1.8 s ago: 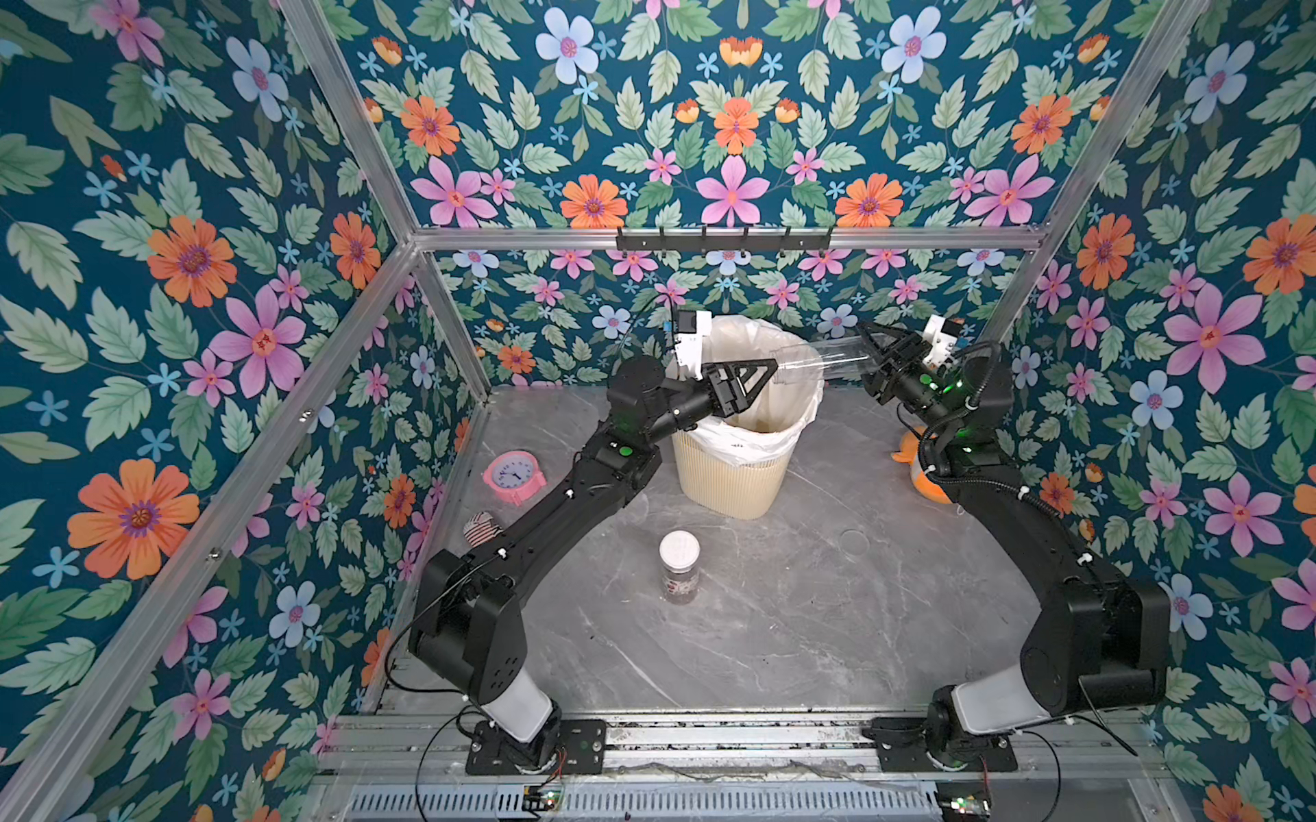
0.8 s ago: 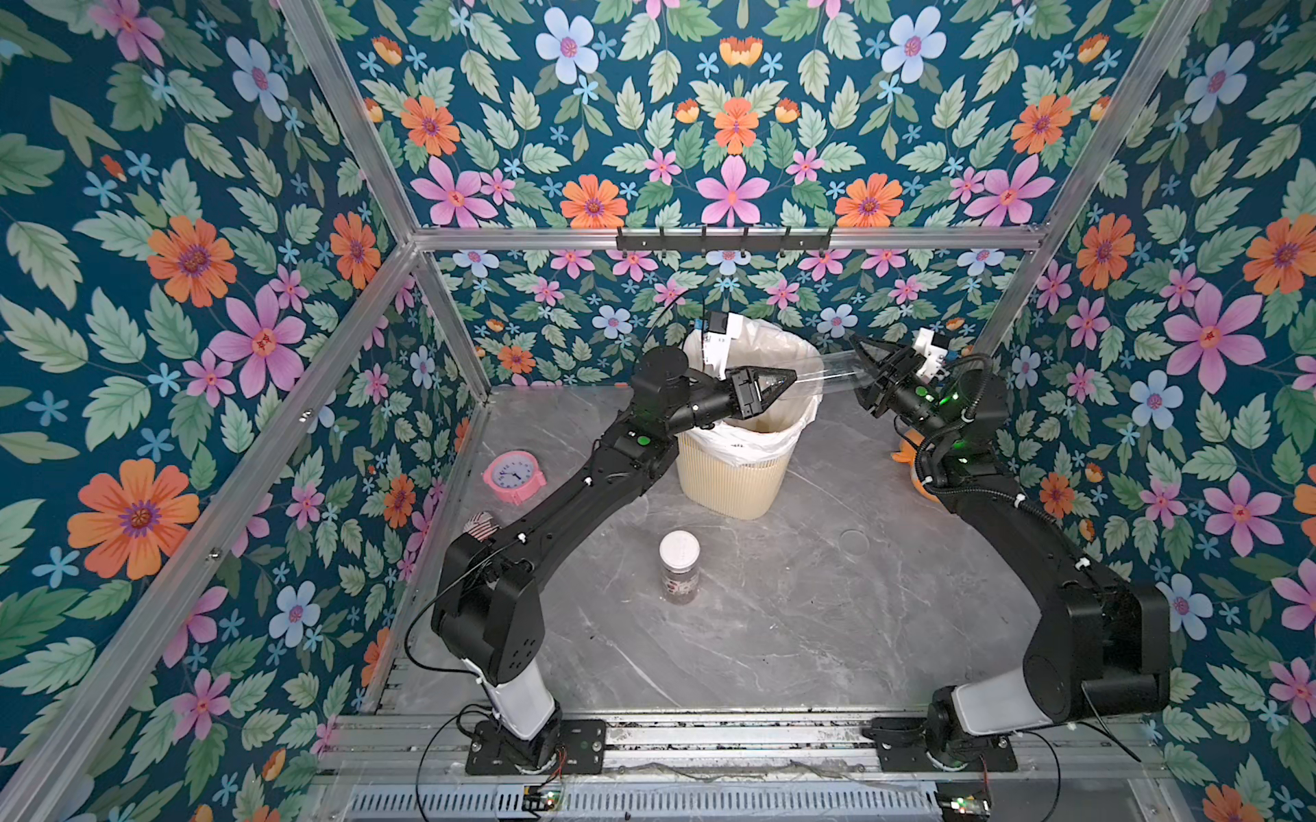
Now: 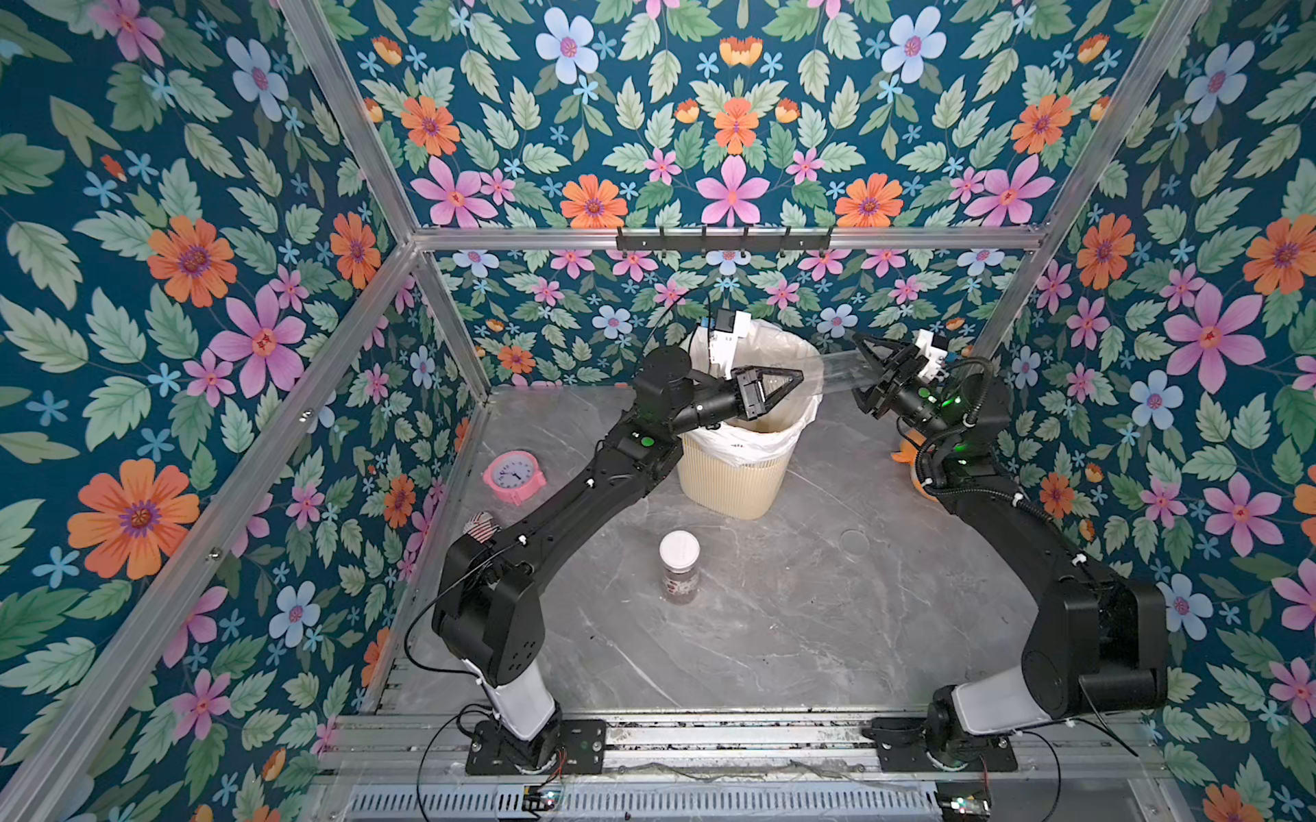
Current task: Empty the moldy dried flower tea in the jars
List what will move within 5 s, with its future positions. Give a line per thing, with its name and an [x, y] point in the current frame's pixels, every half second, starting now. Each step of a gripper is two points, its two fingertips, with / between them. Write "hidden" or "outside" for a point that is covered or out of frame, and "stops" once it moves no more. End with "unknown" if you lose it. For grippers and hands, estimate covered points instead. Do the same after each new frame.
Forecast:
clear empty jar: [835, 372] [855, 387] [847, 432] hidden hidden hidden hidden hidden hidden hidden hidden
robot's left gripper: [794, 372]/[797, 371] [804, 371]/[807, 371] [828, 432]/[831, 432] [791, 515]/[795, 516] [717, 520]/[720, 521] [656, 502]/[660, 503] [609, 523]/[613, 524] [600, 536]/[604, 536] [573, 520]/[603, 522] [573, 508]/[602, 510] [571, 470]/[604, 474]
robot's right gripper: [858, 334]/[845, 360] [901, 369]/[887, 400] [933, 401]/[931, 432] [925, 423]/[932, 455] [924, 424]/[931, 455] [924, 423]/[931, 454] [914, 431]/[920, 462] [909, 432]/[914, 461] [904, 433]/[910, 462] [897, 435]/[903, 465] [889, 436]/[897, 464]

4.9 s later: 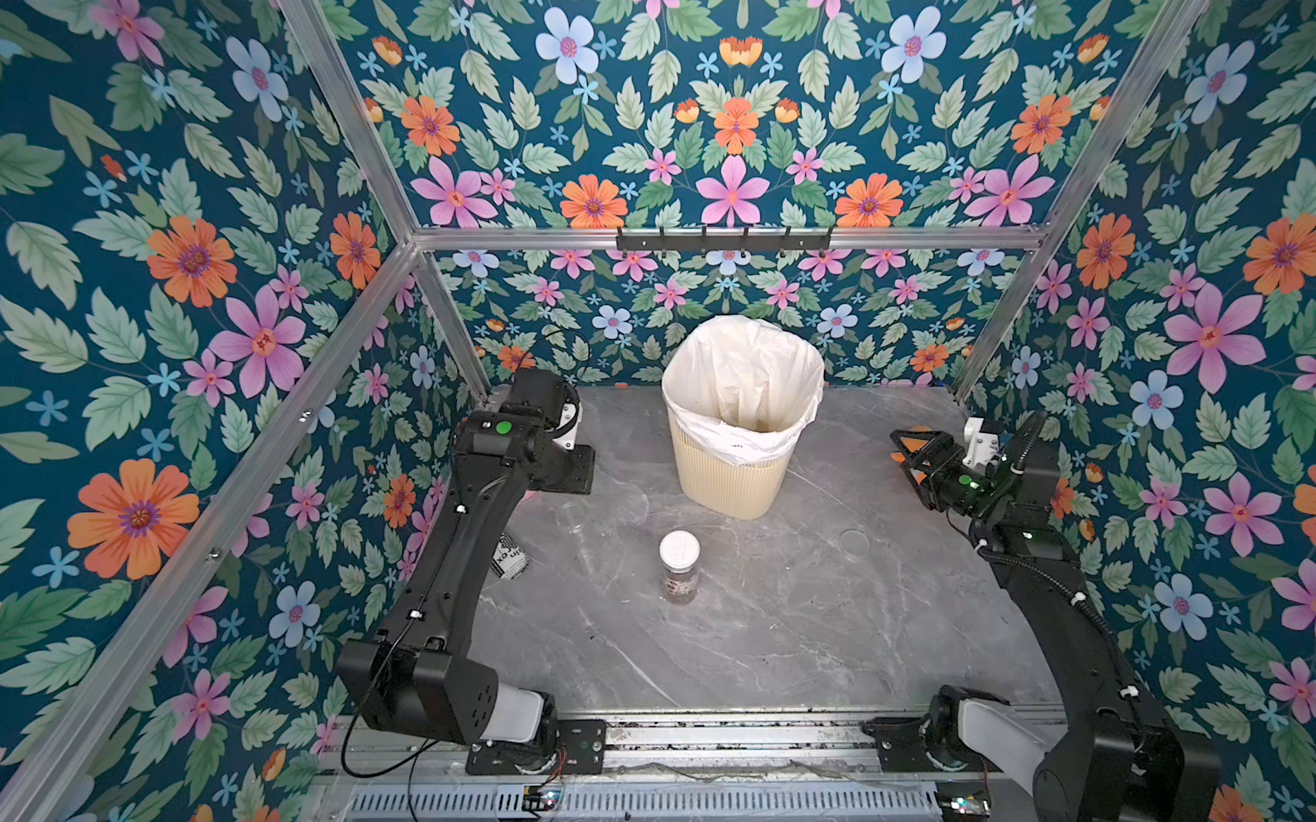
labeled flower tea jar: [679, 573] [679, 573] [679, 573] [679, 573] [679, 573] [679, 573] [695, 570] [721, 559] [748, 550] [757, 554] [762, 554]
white jar lid: [679, 549] [679, 549] [679, 549] [679, 549] hidden hidden hidden hidden [773, 529] [784, 531] [789, 532]
robot's left gripper: [563, 478]/[594, 481] [638, 487]/[672, 493] [647, 534]/[675, 530] [627, 539]/[661, 532] [596, 557]/[632, 547] [589, 564]/[626, 553] [594, 561]/[632, 551] [636, 536]/[673, 537] [723, 521]/[752, 557] [760, 530]/[777, 576] [769, 535]/[782, 572]
robot's right gripper: [893, 433]/[901, 462] [855, 451]/[875, 471] [790, 503]/[818, 510] [703, 530]/[738, 517] [659, 545]/[698, 524] [656, 564]/[690, 543] [671, 567]/[700, 548] [719, 539]/[749, 530] [759, 520]/[784, 520] [769, 529]/[791, 531] [767, 530]/[788, 534]

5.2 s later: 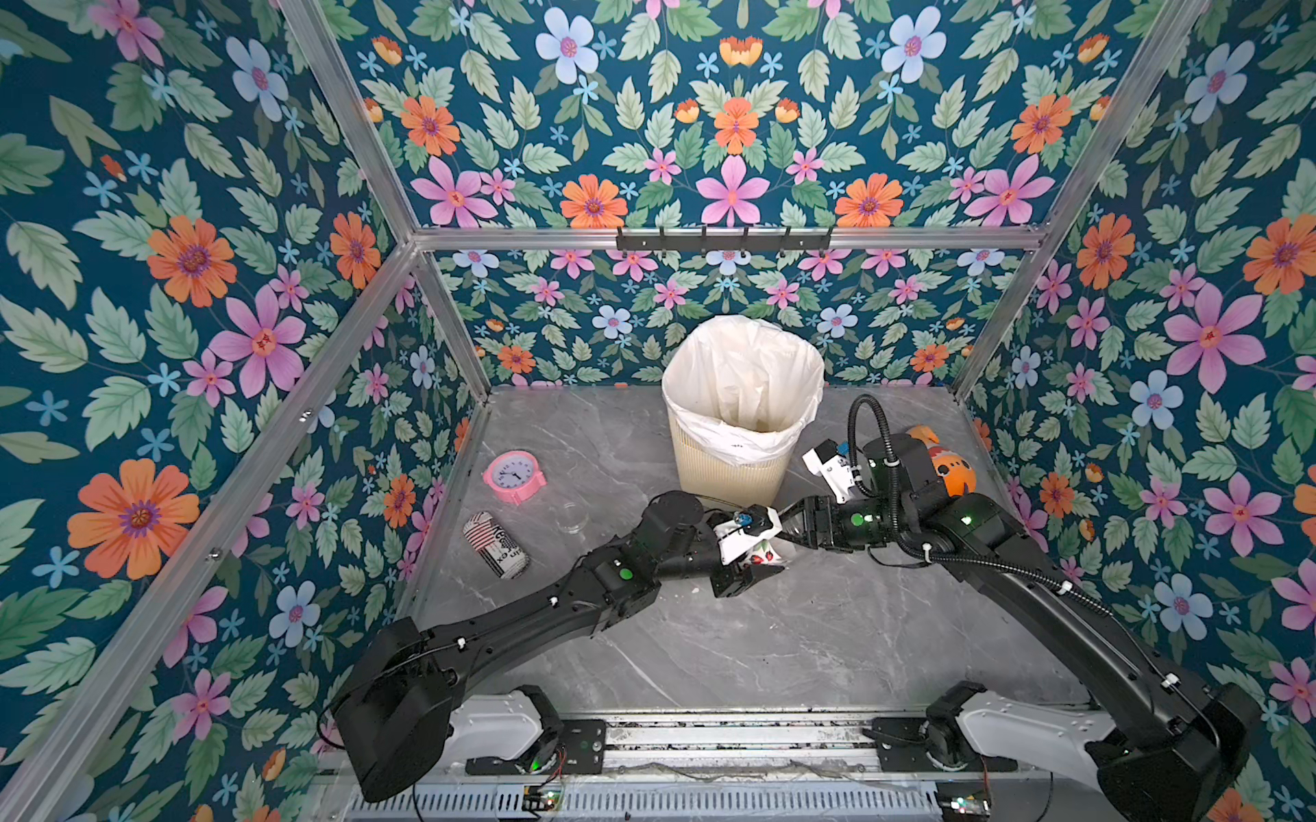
labeled flower tea jar: [763, 553] [764, 551] [763, 549] [769, 559] [773, 562] [762, 547] [756, 539] [763, 545] [769, 577] [768, 584] [761, 557]
robot's left gripper: [770, 535]/[783, 570] [770, 537]/[782, 570] [761, 530]/[775, 562] [765, 542]/[774, 576] [779, 561]/[784, 592] [759, 529]/[772, 558] [753, 526]/[767, 554] [760, 537]/[770, 566] [780, 570]/[786, 598] [779, 575]/[783, 603] [765, 539]/[776, 567]
robot's right gripper: [768, 529]/[789, 533] [777, 511]/[803, 518] [783, 520]/[802, 525] [788, 542]/[804, 540] [797, 561]/[813, 544] [791, 522]/[814, 524] [778, 508]/[799, 515] [784, 524]/[802, 528] [797, 551]/[810, 543] [794, 553]/[803, 537] [780, 521]/[801, 513]

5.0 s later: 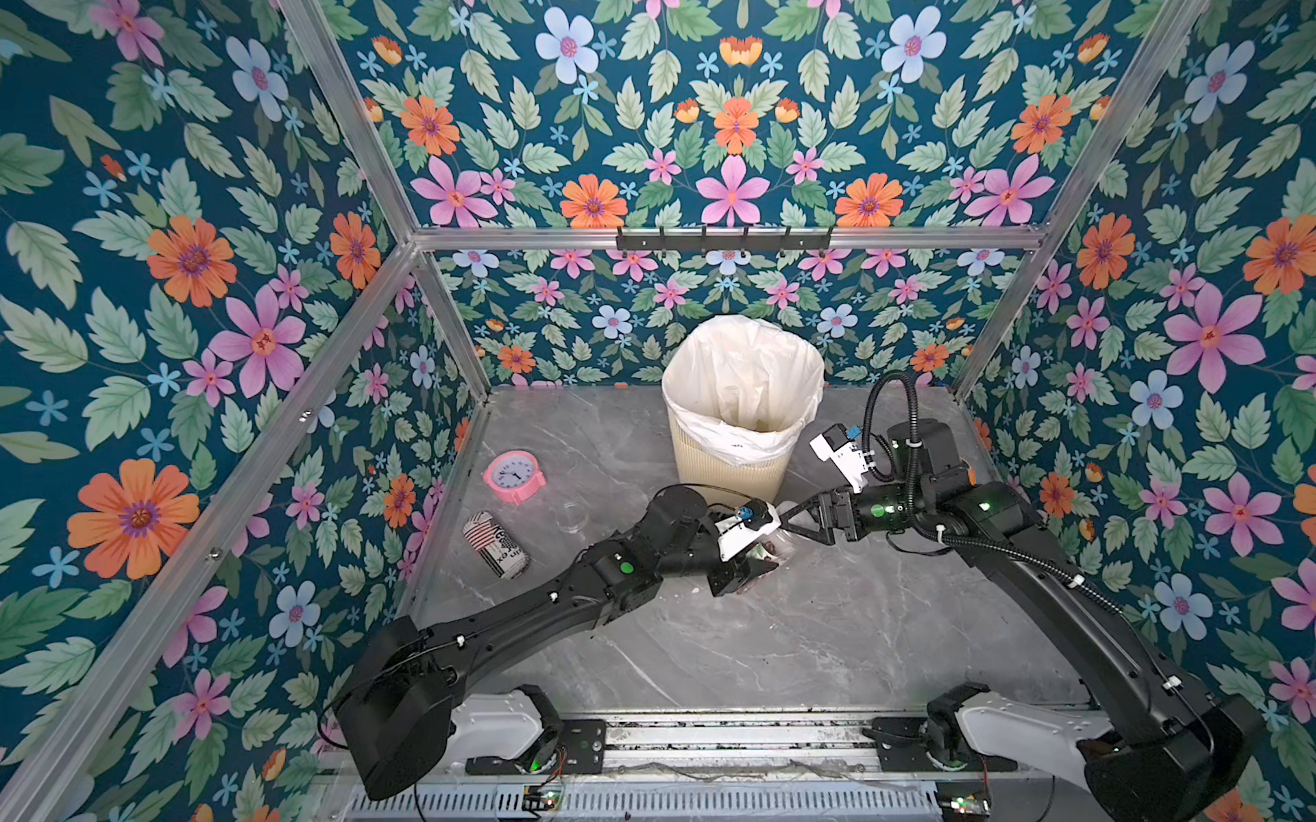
robot's left gripper: [765, 538]/[776, 565] [760, 534]/[773, 562] [760, 529]/[780, 576] [758, 533]/[772, 565] [760, 535]/[773, 567] [768, 558]/[773, 590] [763, 561]/[768, 592] [743, 526]/[757, 557] [752, 541]/[762, 573] [771, 580]/[773, 611] [748, 533]/[761, 564]
robot's right gripper: [778, 522]/[800, 514] [772, 521]/[789, 518] [773, 517]/[789, 516] [771, 518]/[787, 516] [773, 516]/[790, 515] [780, 541]/[792, 533] [782, 529]/[794, 518] [762, 506]/[782, 510] [769, 519]/[783, 520] [782, 553]/[783, 536] [778, 499]/[796, 499]

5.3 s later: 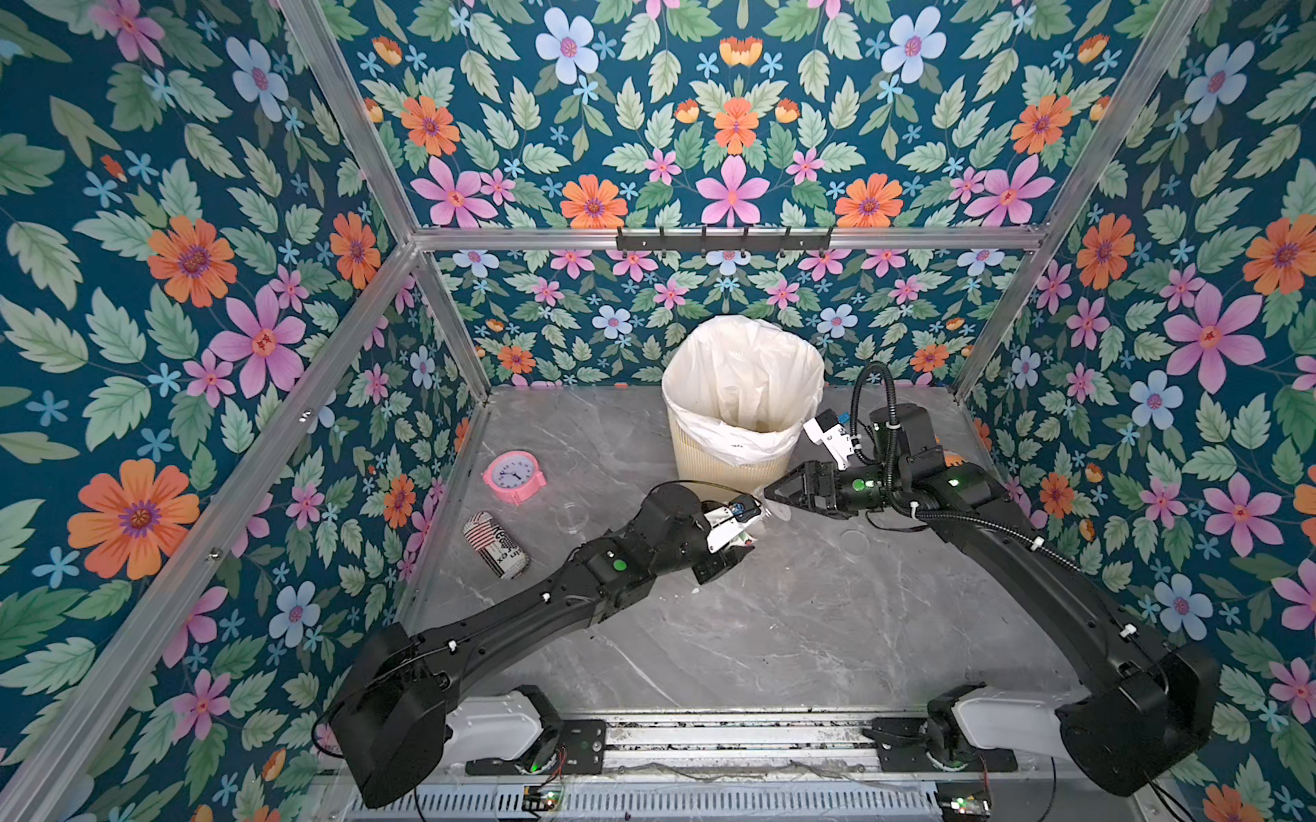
labeled flower tea jar: [746, 532] [745, 532] [746, 537] [750, 549] [755, 563] [749, 552] [740, 534] [745, 543] [752, 556] [744, 543] [736, 535]
white jar lid: [777, 508] [772, 506] [774, 513] [780, 526] [789, 539] [782, 528] [770, 511] [775, 521] [783, 535] [774, 521] [766, 511]
robot's left gripper: [736, 519]/[751, 548] [733, 518]/[748, 548] [732, 520]/[748, 551] [745, 540]/[754, 572] [760, 570]/[762, 600] [737, 538]/[748, 569] [723, 513]/[739, 542] [737, 530]/[749, 563] [758, 567]/[763, 599] [731, 517]/[745, 549] [721, 510]/[738, 545]
robot's right gripper: [766, 492]/[789, 500] [751, 486]/[775, 494] [754, 500]/[774, 506] [760, 513]/[774, 515] [773, 545]/[779, 530] [772, 496]/[791, 501] [754, 492]/[772, 502] [758, 505]/[772, 510] [768, 522]/[774, 518] [758, 496]/[779, 504] [749, 493]/[767, 503]

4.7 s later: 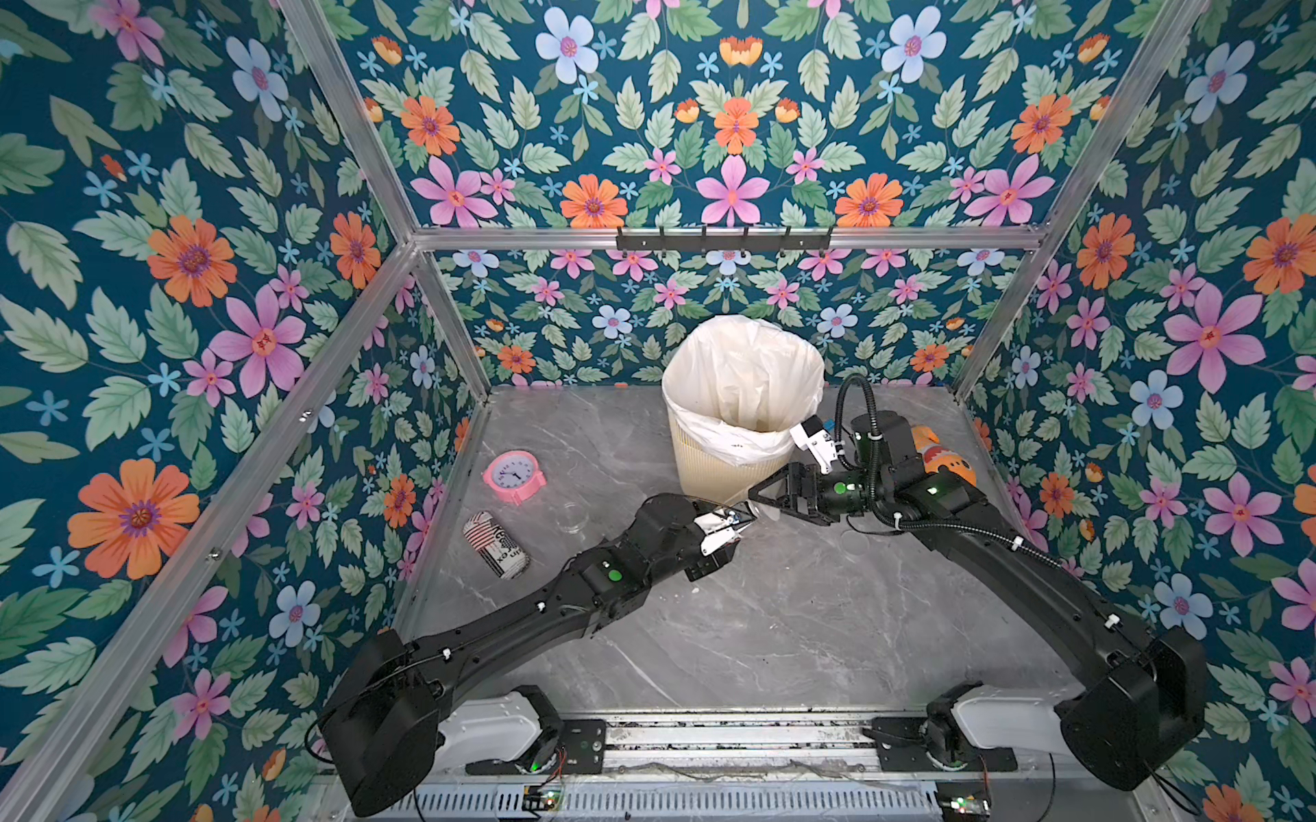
labeled flower tea jar: [736, 530] [736, 538] [748, 549] [748, 551] [738, 536] [736, 536] [741, 540] [749, 555] [747, 562] [740, 547] [740, 540]
white jar lid: [765, 508] [767, 514] [779, 526] [781, 528] [771, 514] [769, 512] [774, 517] [782, 529] [793, 504] [831, 524] hidden
robot's left gripper: [721, 510]/[737, 540] [731, 521]/[744, 555] [747, 542]/[755, 576] [750, 545]/[756, 579] [737, 527]/[748, 559] [733, 523]/[745, 554] [735, 524]/[747, 555] [750, 551]/[757, 583] [745, 561]/[750, 596] [736, 540]/[746, 575] [737, 532]/[748, 566]
robot's right gripper: [750, 494]/[772, 505] [752, 498]/[768, 506] [761, 512]/[772, 511] [761, 512]/[771, 508] [757, 503]/[777, 505] [750, 501]/[772, 508] [754, 507]/[772, 510] [766, 525]/[779, 522] [780, 499]/[790, 498] [817, 521]/[841, 520] [815, 562]/[844, 562]

